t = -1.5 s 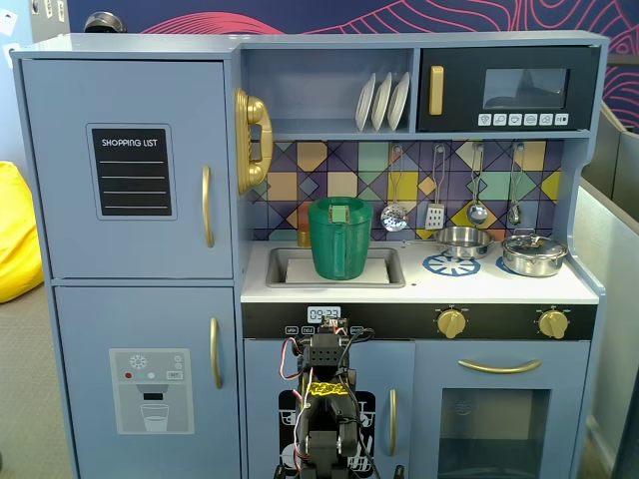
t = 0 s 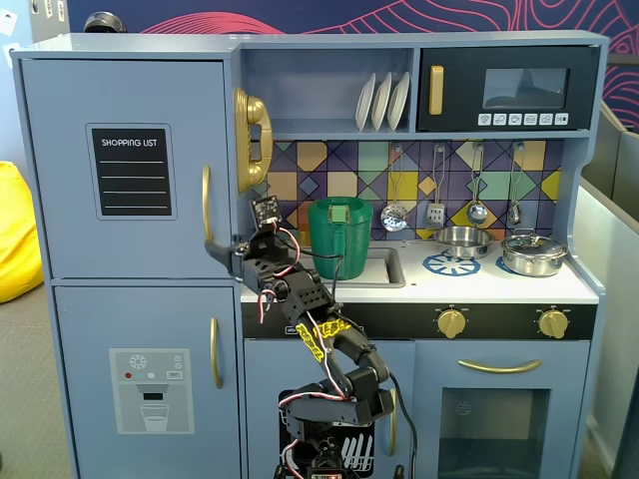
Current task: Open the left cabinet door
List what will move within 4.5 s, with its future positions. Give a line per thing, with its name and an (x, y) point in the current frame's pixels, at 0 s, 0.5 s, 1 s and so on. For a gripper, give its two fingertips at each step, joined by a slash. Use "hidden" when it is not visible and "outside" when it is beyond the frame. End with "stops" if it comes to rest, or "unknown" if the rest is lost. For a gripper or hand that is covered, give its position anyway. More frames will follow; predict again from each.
blue cabinet door with shopping list: (132, 171) (130, 172) (128, 174) (127, 176) (125, 177) (123, 179) (97, 188) (80, 194) stops
gripper: (231, 239)/(218, 243) (230, 223)/(214, 226) (196, 220)/(182, 225) (181, 227)/(169, 235) (260, 237)/(249, 240) (244, 229)/(234, 234) (175, 233)/(167, 240) (309, 320)/(302, 321) (338, 427)/(329, 426) (338, 426)/(331, 426)

